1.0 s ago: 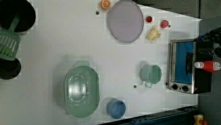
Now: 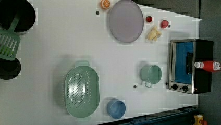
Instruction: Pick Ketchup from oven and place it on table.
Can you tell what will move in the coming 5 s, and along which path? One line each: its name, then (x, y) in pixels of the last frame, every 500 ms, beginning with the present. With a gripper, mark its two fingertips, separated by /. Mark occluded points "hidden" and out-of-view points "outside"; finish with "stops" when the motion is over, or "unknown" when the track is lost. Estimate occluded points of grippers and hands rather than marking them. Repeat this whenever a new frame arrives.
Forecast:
red ketchup bottle: (209, 66) (209, 66) (209, 66) (208, 65) (208, 64) (214, 62) (214, 52) (182, 56) (156, 59) (148, 57) (141, 55)
robot gripper: outside outside outside (211, 58)/(210, 72) (209, 58)/(208, 70) (214, 57)/(213, 67) (212, 46)/(214, 58) (177, 51)/(184, 62) (152, 55)/(161, 65) (152, 53)/(161, 63) (152, 50)/(160, 61)

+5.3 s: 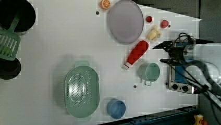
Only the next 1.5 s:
robot gripper: (152, 48)/(160, 60) (176, 35)/(183, 50) (201, 36)/(207, 54) (209, 42)/(217, 60)

